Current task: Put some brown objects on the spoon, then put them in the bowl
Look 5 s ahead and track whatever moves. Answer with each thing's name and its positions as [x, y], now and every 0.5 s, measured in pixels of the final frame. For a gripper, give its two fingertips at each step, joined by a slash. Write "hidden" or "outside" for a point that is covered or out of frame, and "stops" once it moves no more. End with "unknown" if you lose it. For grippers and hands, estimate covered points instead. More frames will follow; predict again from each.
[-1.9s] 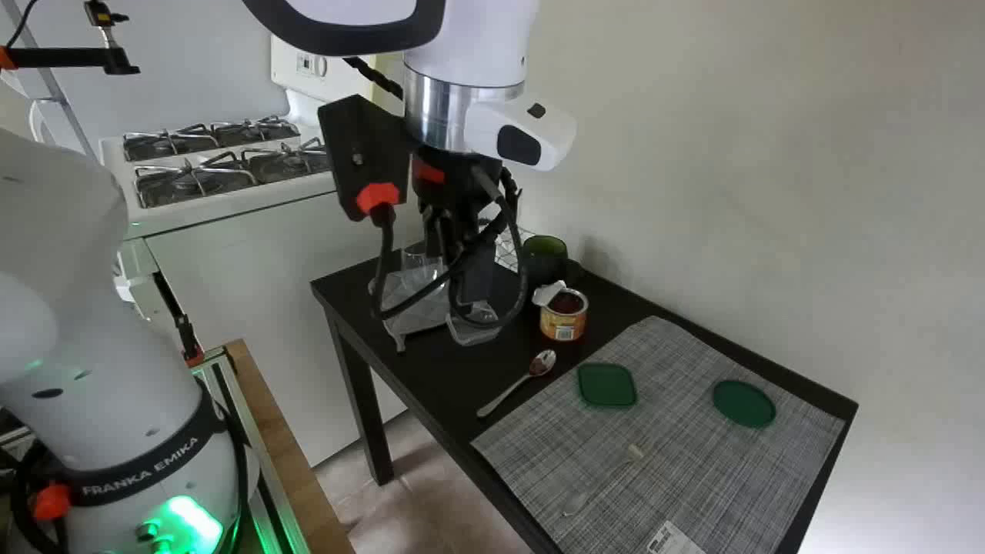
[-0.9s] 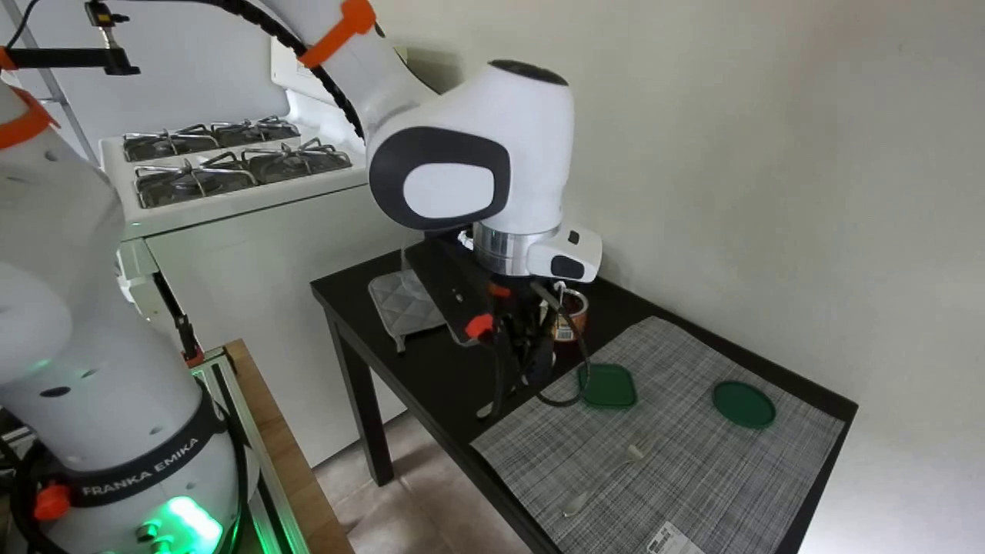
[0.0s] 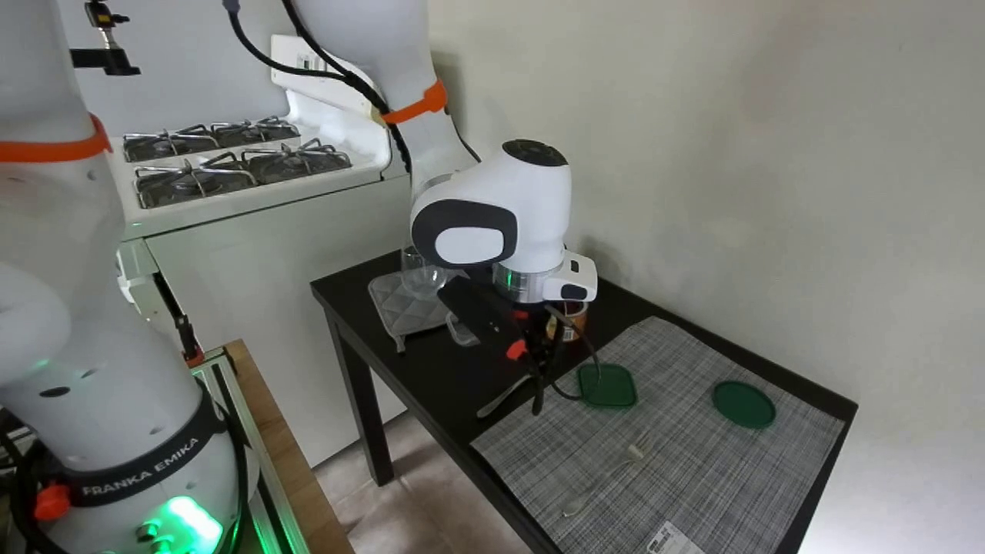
metal spoon: [517, 383] [517, 383] [518, 383] [520, 382] [519, 379] [509, 372] [505, 366] [509, 376] stops
gripper: [540, 383]/[504, 349] [539, 389]/[513, 365] [538, 391]/[518, 372] [535, 381]/[529, 376] [533, 378]/[527, 374] [521, 363]/[515, 360] [516, 354]/[510, 351] [519, 370]/[513, 366] [524, 373]/[515, 367] [534, 377]/[501, 357] [535, 387]/[492, 361]

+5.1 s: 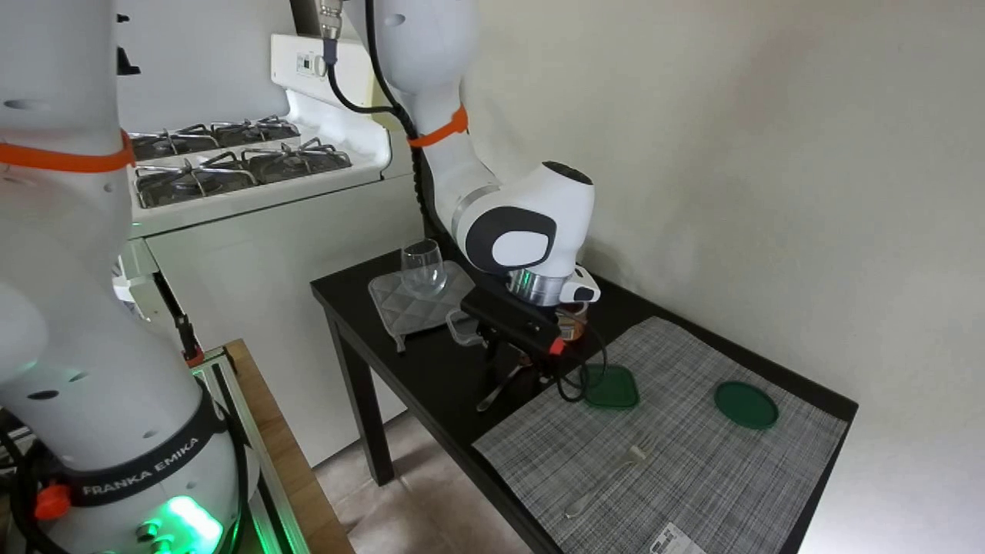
metal spoon: [511, 379] [511, 379] [511, 378] [507, 376] [503, 373] [499, 367] [492, 351] [487, 336] [485, 324] [485, 320] [485, 315]
gripper: [535, 387]/[491, 361] [530, 386]/[502, 370] [525, 385]/[497, 369] [504, 382]/[499, 379] [502, 383]/[498, 380] [497, 373]/[493, 371] [493, 360]/[488, 358] [488, 346]/[483, 345] [487, 334]/[482, 334] [488, 328]/[484, 329] [491, 324]/[486, 326]

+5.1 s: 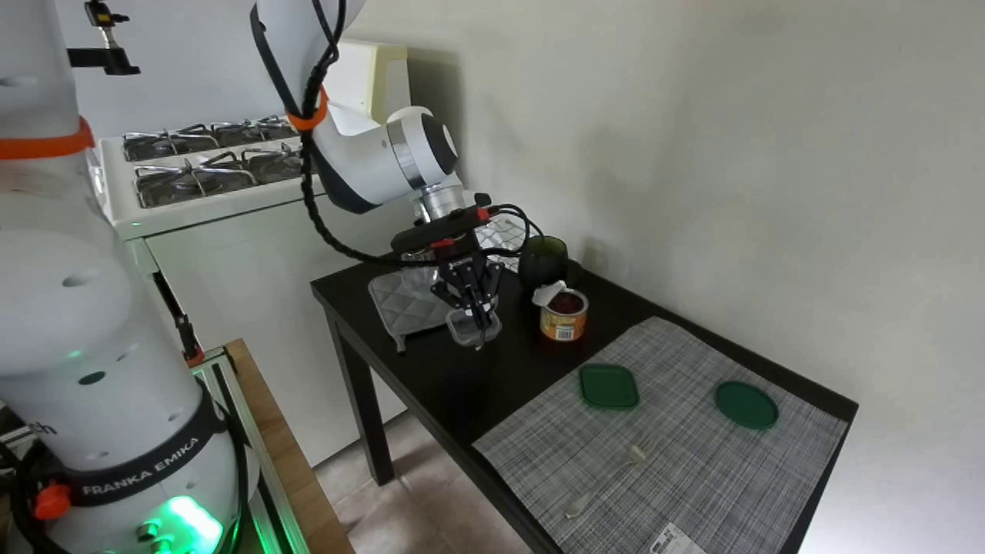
metal spoon: [485, 314] [480, 318] [482, 317] [482, 314] [482, 310] [482, 308] [483, 308] [484, 308] [487, 316] [489, 328] [489, 341]
small brown food pieces: hidden hidden [486, 298] [484, 298] [476, 316] [471, 326] stops
gripper: [489, 324]/[485, 326] [485, 325]/[481, 327] [487, 323]/[483, 325] [486, 317]/[483, 320] [490, 308]/[487, 310] [489, 310]/[486, 312] [486, 312]/[484, 314] [486, 314]/[482, 315] [491, 321]/[487, 321] [496, 333]/[492, 331] [490, 348]/[487, 345]

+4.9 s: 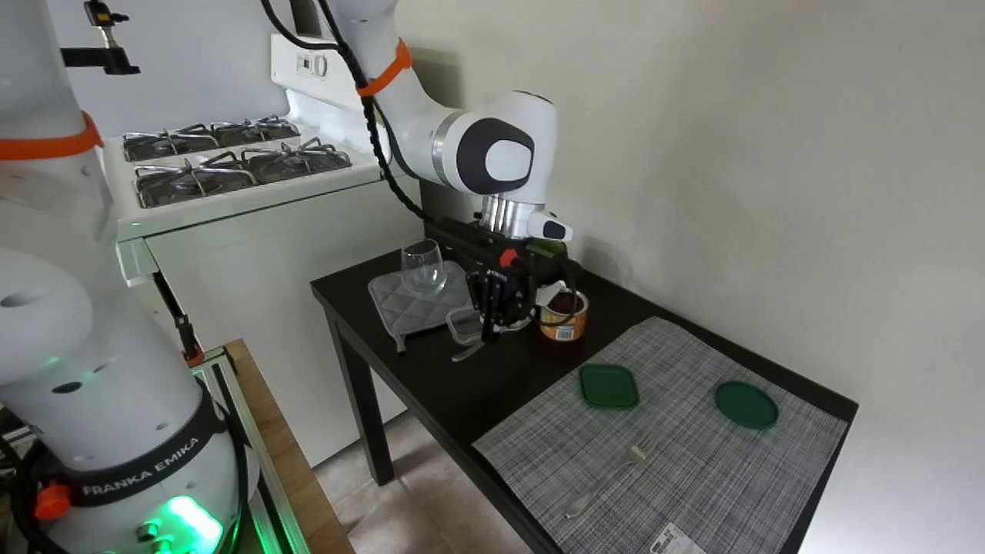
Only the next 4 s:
metal spoon: [491, 337] [483, 349] [484, 351] [488, 354] [491, 360] [493, 366] stops
gripper: [492, 343]/[489, 341] [483, 354]/[480, 351] [483, 355]/[480, 352] [485, 359]/[483, 356] [488, 371]/[486, 367] [496, 380]/[484, 364] [522, 371]/[490, 337] [544, 330]/[505, 303] [541, 290]/[503, 268]

